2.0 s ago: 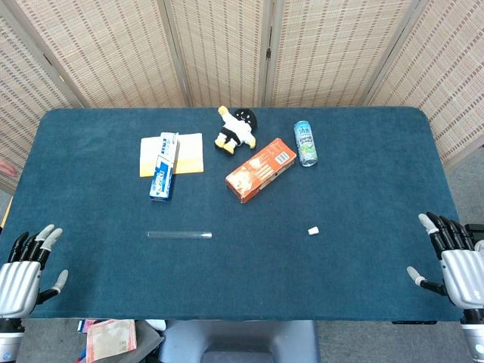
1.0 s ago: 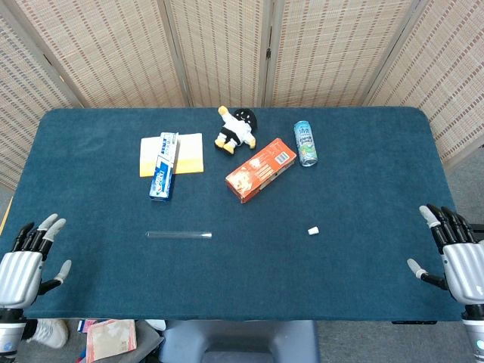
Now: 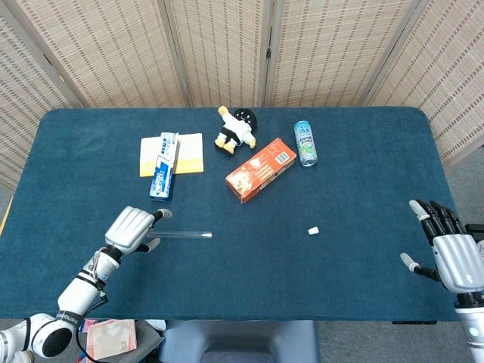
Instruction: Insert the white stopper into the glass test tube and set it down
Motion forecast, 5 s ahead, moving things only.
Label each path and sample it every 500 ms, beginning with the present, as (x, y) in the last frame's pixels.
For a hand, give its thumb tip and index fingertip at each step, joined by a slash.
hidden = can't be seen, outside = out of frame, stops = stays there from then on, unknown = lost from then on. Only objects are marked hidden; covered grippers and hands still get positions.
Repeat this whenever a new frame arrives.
glass test tube: (179, 234) (179, 234) (179, 234) (179, 234) (179, 234) (176, 231) (167, 229) (159, 233) (158, 236) (159, 238) (160, 240)
left robot hand: (158, 240)/(170, 215) (178, 241)/(184, 225) (188, 242)/(190, 228) (186, 240)/(187, 229) (183, 239)/(185, 230) (180, 236)/(182, 229) (171, 234)/(174, 225) (163, 238)/(166, 229) (162, 241)/(165, 232) (164, 243)/(167, 234) (164, 245)/(167, 236)
right robot hand: (402, 254)/(411, 201) (404, 254)/(414, 201) (406, 254)/(416, 201) (406, 254)/(416, 201) (407, 254)/(417, 202) (406, 254)/(416, 201) (400, 249)/(406, 202) (378, 238)/(366, 219) (350, 233)/(337, 229) (336, 232)/(324, 229) (326, 232)/(315, 231)

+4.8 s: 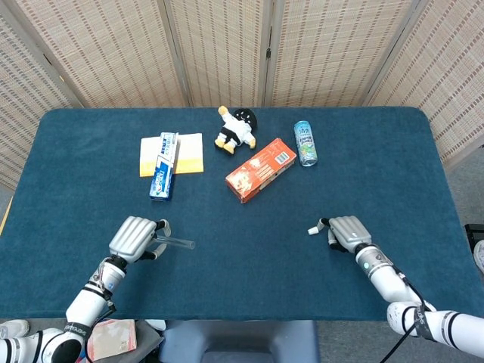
white stopper: (313, 231) (306, 233) (303, 234) (303, 234) (303, 234) (303, 234) (303, 234) (303, 234) (303, 234) (303, 231) (299, 222)
right robot hand: (330, 231)/(318, 230) (321, 233)/(309, 232) (322, 233)/(310, 228) (324, 237)/(312, 214) (318, 240)/(309, 215) (312, 240)/(306, 227) (308, 240)/(303, 228) (306, 239)/(301, 229) (304, 238)/(302, 230) (304, 235)/(301, 227) (300, 226)/(298, 218)

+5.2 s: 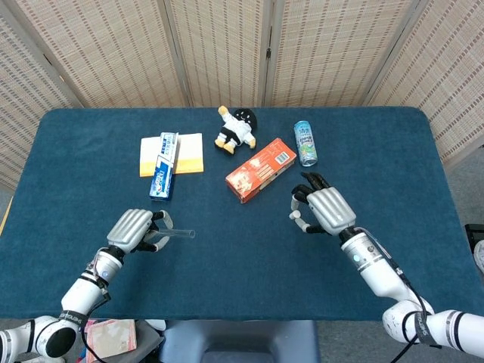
glass test tube: (160, 232) (178, 225) (191, 225) (198, 227) (202, 229) (203, 229) (203, 230) (203, 231) (203, 231) (201, 231) (195, 231)
white stopper: (295, 215) (265, 209) (243, 213) (235, 215) (230, 219) (229, 220) (228, 221) (227, 221) (226, 222) (225, 223) (224, 227)
left robot hand: (167, 237)/(170, 228) (185, 229)/(187, 218) (196, 230)/(198, 219) (202, 232)/(204, 221) (205, 233)/(208, 223) (207, 234)/(209, 224) (207, 235)/(210, 225) (208, 236)/(210, 225) (208, 236)/(210, 225) (206, 236)/(208, 225) (200, 236)/(202, 225)
right robot hand: (296, 219)/(293, 210) (269, 214)/(265, 203) (247, 218)/(242, 206) (239, 221)/(234, 209) (234, 224)/(229, 213) (233, 224)/(227, 213) (232, 225)/(226, 214) (231, 226)/(225, 215) (229, 227)/(223, 216) (228, 228)/(222, 218) (231, 235)/(219, 209)

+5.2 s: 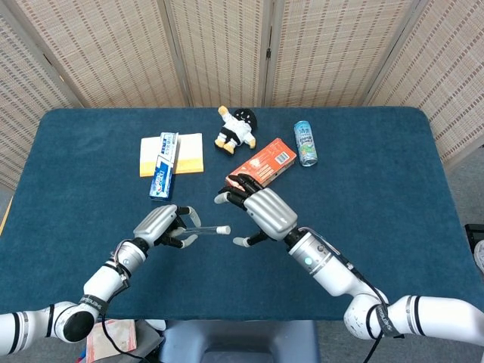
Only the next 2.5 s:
glass test tube: (192, 231) (190, 230) (200, 228) stops
white stopper: (223, 230) (225, 234) (233, 234) stops
left robot hand: (196, 236)/(198, 225) (195, 235)/(198, 226) (204, 232)/(206, 224) (203, 233)/(207, 220) (155, 222)/(160, 205) (78, 236)/(79, 215)
right robot hand: (234, 240)/(216, 200) (262, 225)/(250, 183) (276, 221)/(265, 178) (285, 219)/(274, 175) (335, 213)/(326, 184) (386, 236)/(379, 212)

